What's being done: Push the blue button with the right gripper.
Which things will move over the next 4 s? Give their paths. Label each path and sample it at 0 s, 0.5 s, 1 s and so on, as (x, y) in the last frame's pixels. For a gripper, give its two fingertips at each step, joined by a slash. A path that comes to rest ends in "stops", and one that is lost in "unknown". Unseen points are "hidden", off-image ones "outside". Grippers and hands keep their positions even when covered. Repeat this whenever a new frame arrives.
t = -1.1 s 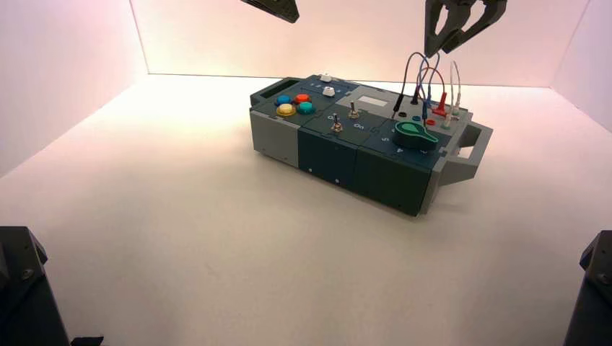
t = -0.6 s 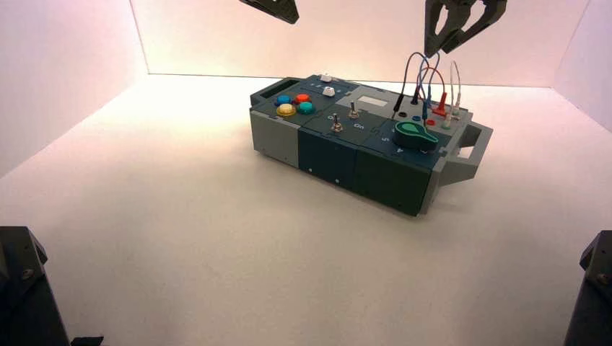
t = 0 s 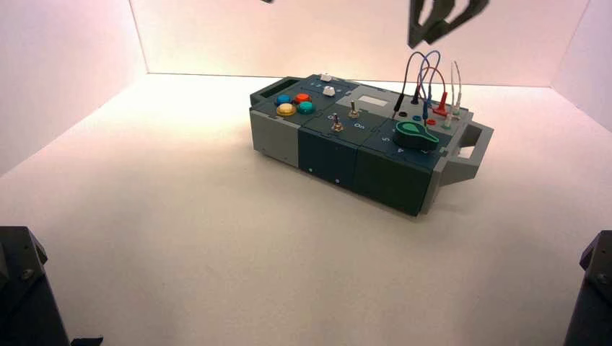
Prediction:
right gripper: (411, 48)/(428, 44) (379, 24)/(387, 22) (349, 21)/(352, 21) (323, 50)/(326, 50) (297, 78)/(300, 78) (280, 93)/(284, 93) (279, 87)/(282, 87) (297, 78)/(300, 78) (326, 83)/(329, 83)

